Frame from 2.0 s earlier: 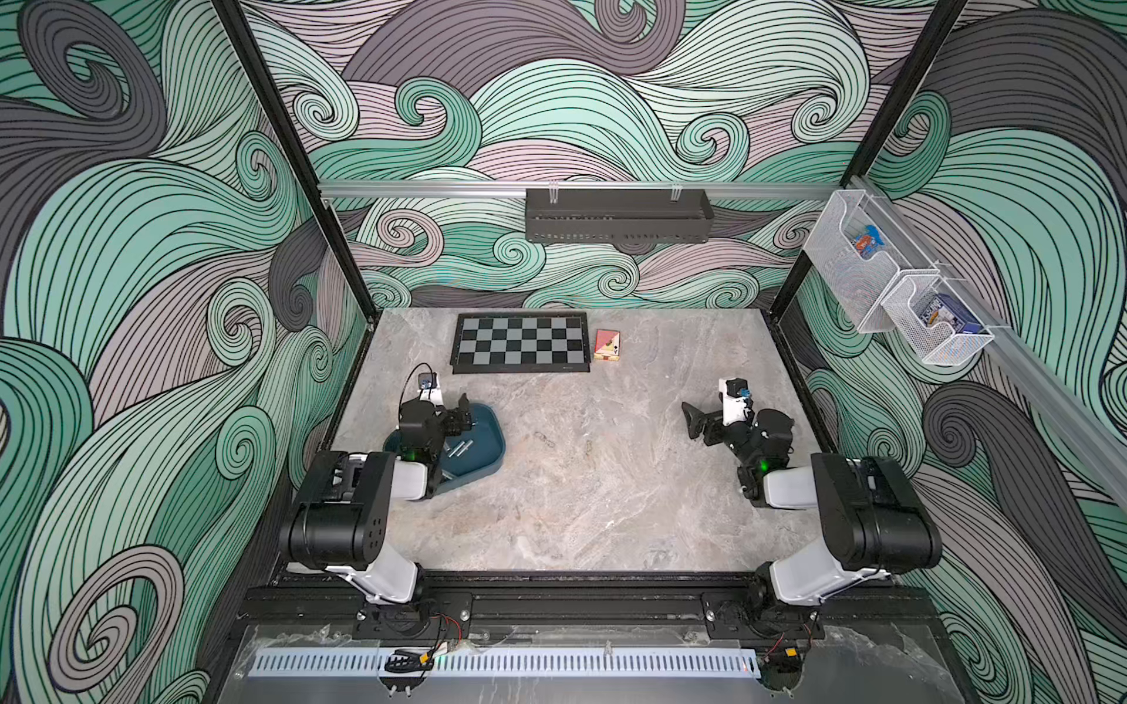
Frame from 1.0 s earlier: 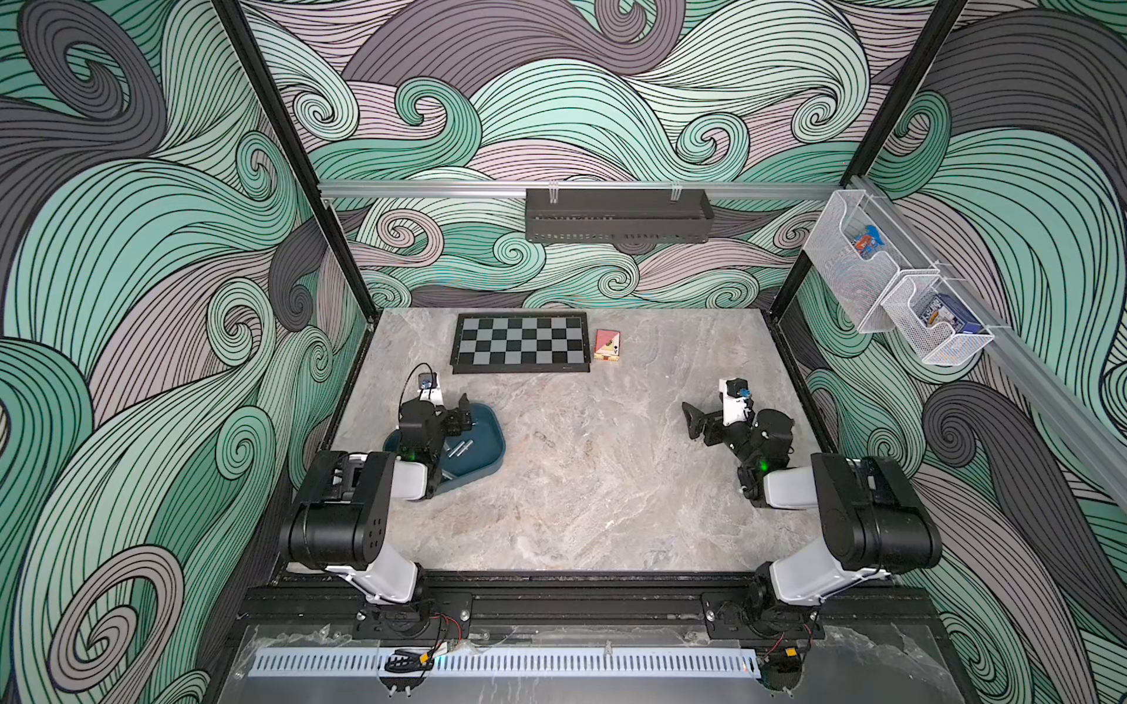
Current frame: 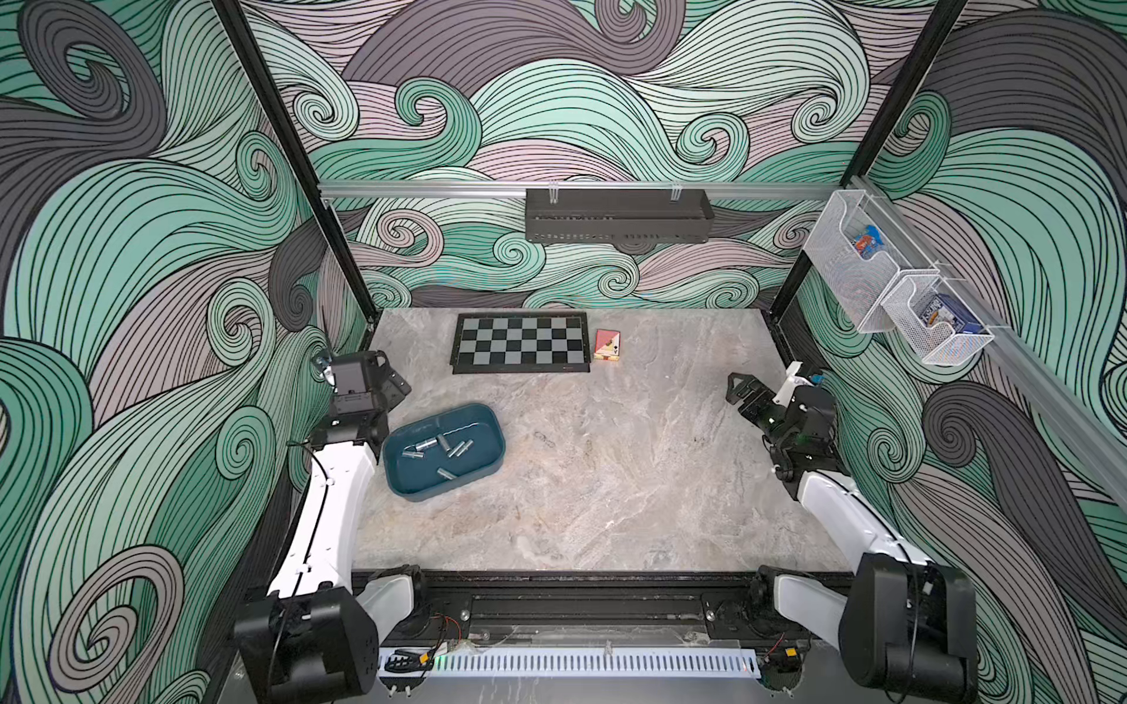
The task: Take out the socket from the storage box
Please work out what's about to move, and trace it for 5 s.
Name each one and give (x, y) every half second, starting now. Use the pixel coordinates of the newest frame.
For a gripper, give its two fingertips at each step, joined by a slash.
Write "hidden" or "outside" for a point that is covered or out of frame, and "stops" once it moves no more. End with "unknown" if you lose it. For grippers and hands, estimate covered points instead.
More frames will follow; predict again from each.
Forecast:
teal storage box: (444, 451) (444, 451) (451, 444) (477, 429) (525, 421) (546, 425) stops
small metal socket: (444, 442) (444, 442) (447, 438) (465, 426) (525, 415) (567, 417) (577, 417) (568, 417) stops
small metal socket: (456, 449) (456, 449) (461, 444) (481, 428) (535, 415) (577, 419) (584, 419) (573, 421) stops
small metal socket: (465, 449) (465, 449) (468, 444) (488, 428) (544, 417) (586, 437) stops
small metal socket: (414, 454) (414, 454) (417, 451) (442, 440) (493, 419) (515, 422) stops
small metal socket: (446, 473) (446, 473) (447, 470) (474, 454) (525, 429) (546, 441) (551, 451) hidden hidden hidden hidden
shiny silver socket: (424, 444) (424, 444) (430, 440) (449, 429) (500, 412) (522, 415) stops
robot's left gripper: (353, 408)/(387, 378) (380, 489)/(400, 457) (392, 468)/(408, 449) (430, 458)/(440, 450) (471, 432)/(475, 431) (497, 442)/(502, 441) (490, 445)/(511, 442) (452, 434)/(482, 429) (447, 441)/(477, 437) stops
robot's right gripper: (730, 375)/(759, 397) (696, 388)/(723, 407) (692, 389)/(716, 409) (693, 390)/(716, 410) (692, 393)/(714, 415) (675, 403)/(697, 420) (624, 414)/(645, 419) (566, 415)/(580, 413) (554, 409)/(567, 407) (558, 415)/(572, 413) (561, 423)/(573, 420)

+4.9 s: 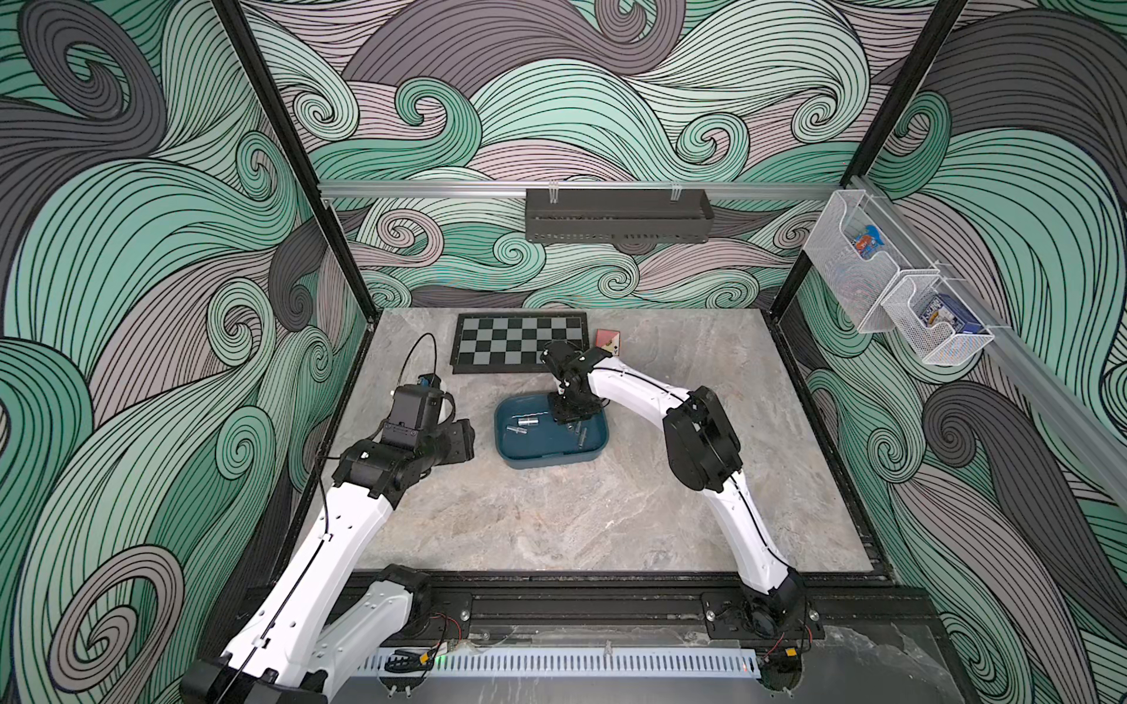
small metal socket: (563, 419) hidden hidden hidden hidden (634, 419) stops
robot's left gripper: (442, 438)/(473, 434) (443, 438)/(474, 434) (445, 439)/(475, 435) (446, 439)/(476, 436) (448, 440)/(478, 437) (449, 440)/(480, 438) (450, 441)/(480, 438) (452, 442)/(482, 440) (487, 441)/(515, 442) (559, 425)/(581, 428) (569, 421)/(589, 426)
robot's right gripper: (560, 421)/(572, 418) (566, 424)/(574, 421) (559, 412)/(566, 410) (623, 376)/(630, 375) (640, 418)/(647, 417) (632, 423)/(639, 423) (629, 423)/(641, 423) (626, 421)/(642, 420) (633, 408)/(653, 408) (666, 429)/(686, 431) (663, 432)/(683, 434)

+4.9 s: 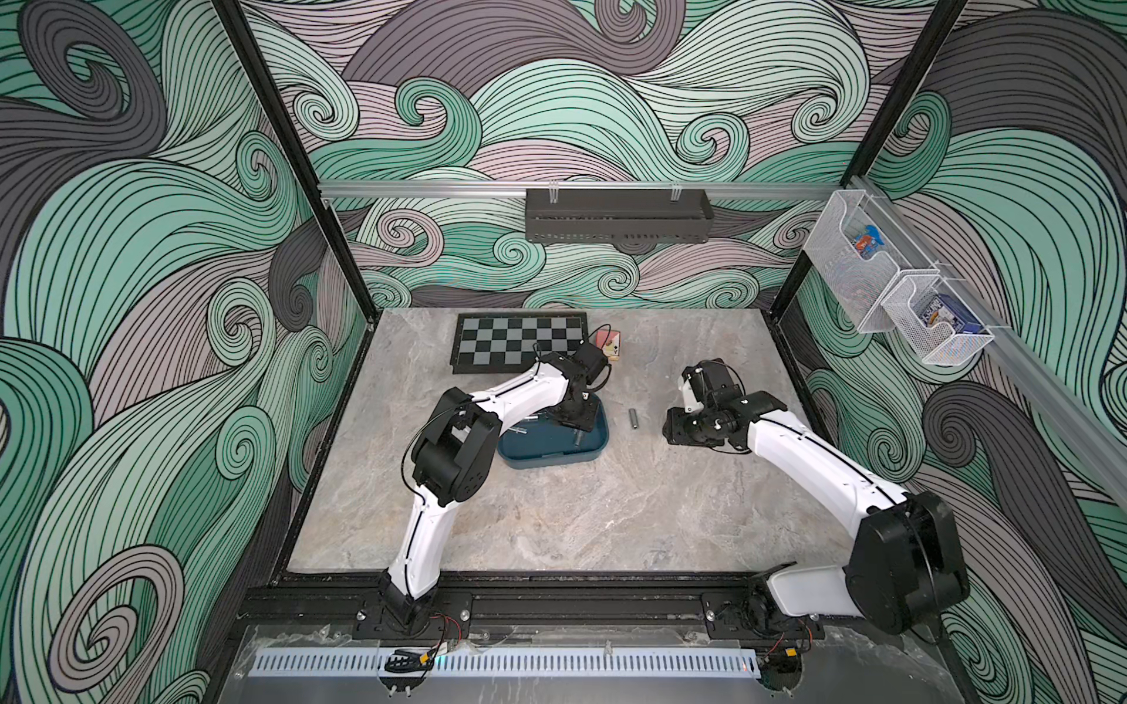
robot's left gripper: (568, 422)/(588, 427) (567, 424)/(584, 428) (571, 424)/(576, 425) (571, 410)/(576, 411) (507, 402)/(512, 402) (461, 439)/(466, 438) (468, 449)/(473, 448) (466, 452)/(476, 450) (463, 452)/(479, 448) (455, 426)/(477, 419) (442, 434)/(469, 427)
robot's right gripper: (663, 431)/(683, 433) (661, 434)/(680, 436) (660, 435)/(680, 436) (659, 434)/(678, 435) (656, 434)/(675, 435) (648, 437)/(667, 438) (647, 438)/(665, 440) (646, 439)/(665, 441) (646, 439)/(665, 441) (639, 435)/(659, 435) (589, 417)/(612, 416)

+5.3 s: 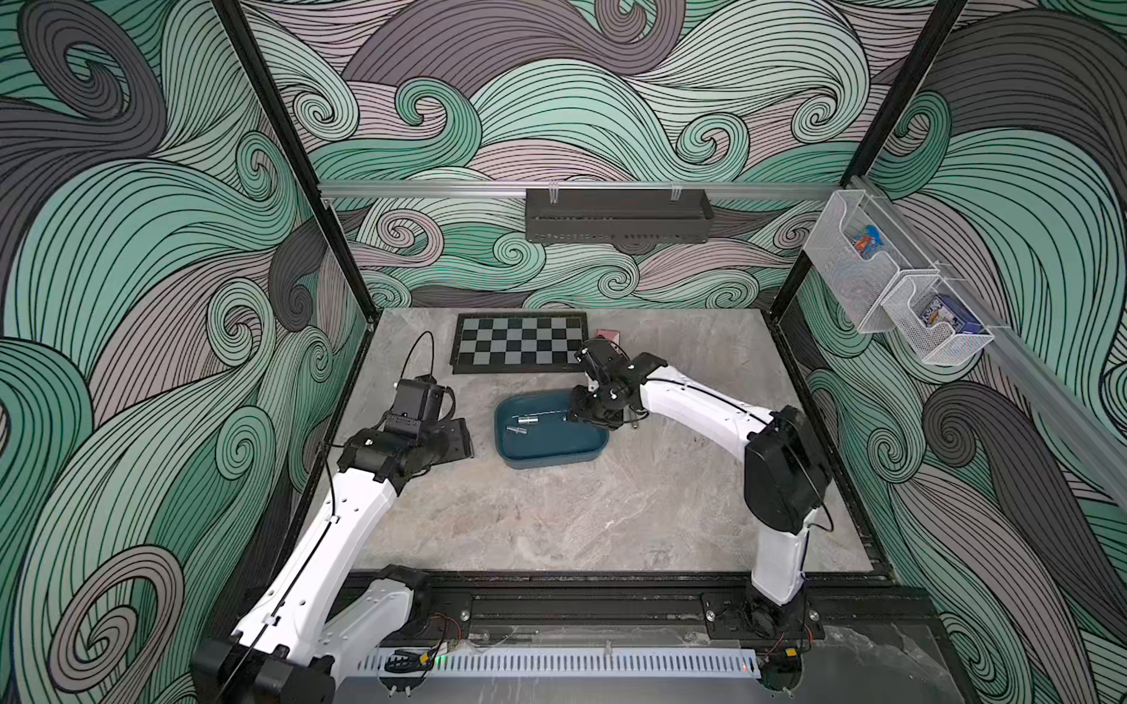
robot's right gripper: (568, 417)/(592, 422) (569, 419)/(586, 430) (565, 413)/(580, 425) (566, 412)/(579, 422) (572, 421)/(583, 427) (575, 422)/(583, 426) (574, 422)/(579, 424) (571, 426)/(577, 428) (569, 414)/(575, 415) (625, 377)/(632, 378) (660, 400)/(666, 400)

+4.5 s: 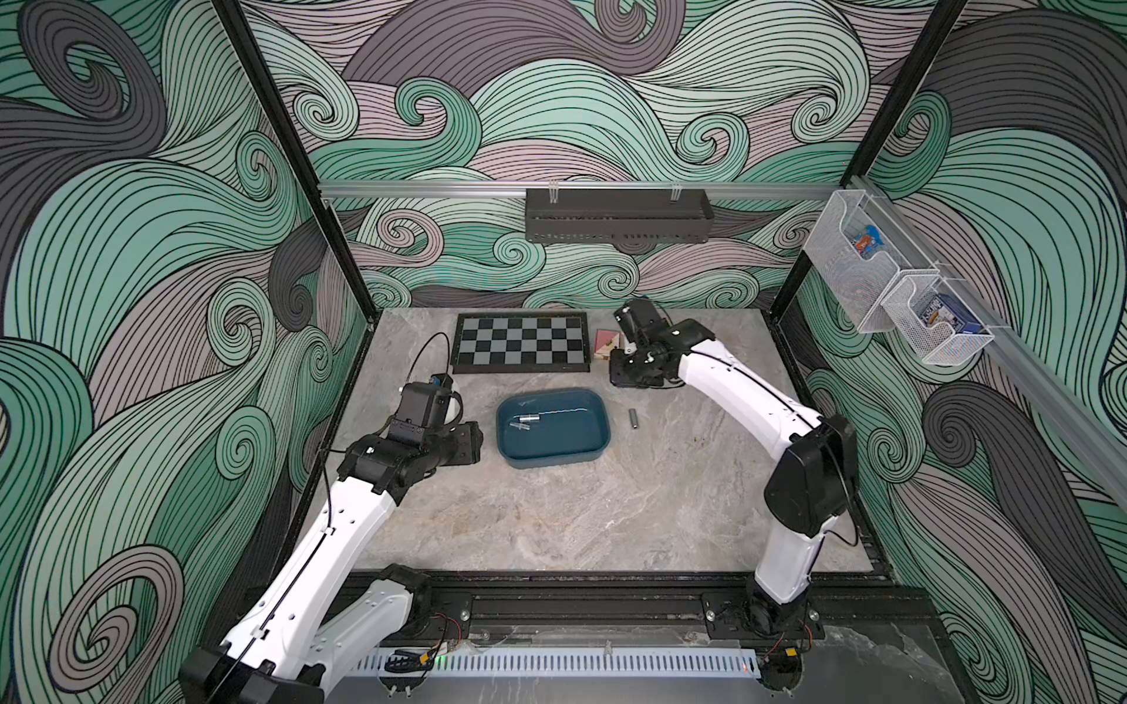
robot's left gripper: (452, 439)/(482, 437) (453, 440)/(482, 438) (454, 440)/(483, 438) (454, 440)/(483, 438) (455, 440)/(484, 439) (455, 441)/(485, 439) (457, 441)/(486, 440) (500, 423)/(530, 420) (510, 434)/(535, 423) (513, 448)/(532, 434) (516, 432)/(533, 417)
robot's right gripper: (617, 378)/(624, 378) (660, 399)/(666, 398) (656, 426)/(662, 426) (650, 428)/(656, 427) (647, 426)/(657, 425) (645, 426)/(659, 425) (649, 407)/(666, 405) (655, 408)/(673, 409) (650, 418)/(667, 420) (642, 421)/(659, 422) (638, 423)/(655, 424)

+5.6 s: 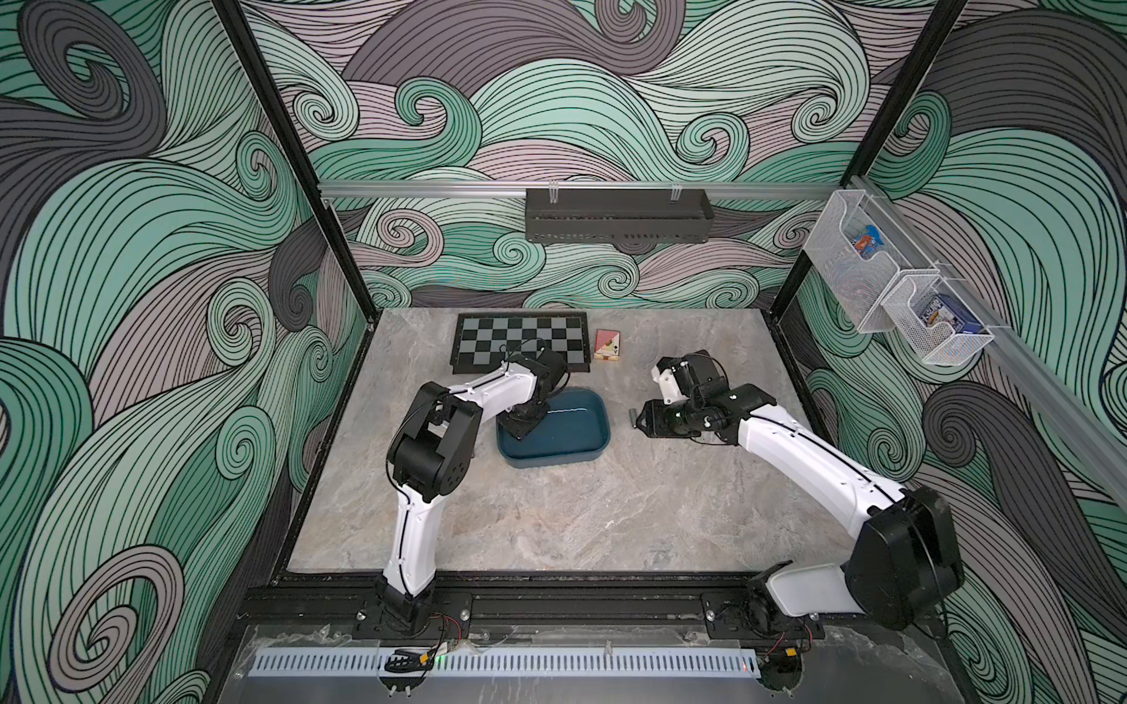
robot's left gripper: (513, 435)/(524, 423) (516, 431)/(517, 430) (515, 432)/(519, 429) (509, 400)/(515, 397) (432, 420)/(438, 418) (434, 432)/(440, 430) (443, 451)/(448, 450) (447, 453)/(452, 452) (445, 452)/(455, 451) (444, 454)/(457, 451) (435, 433)/(450, 430)

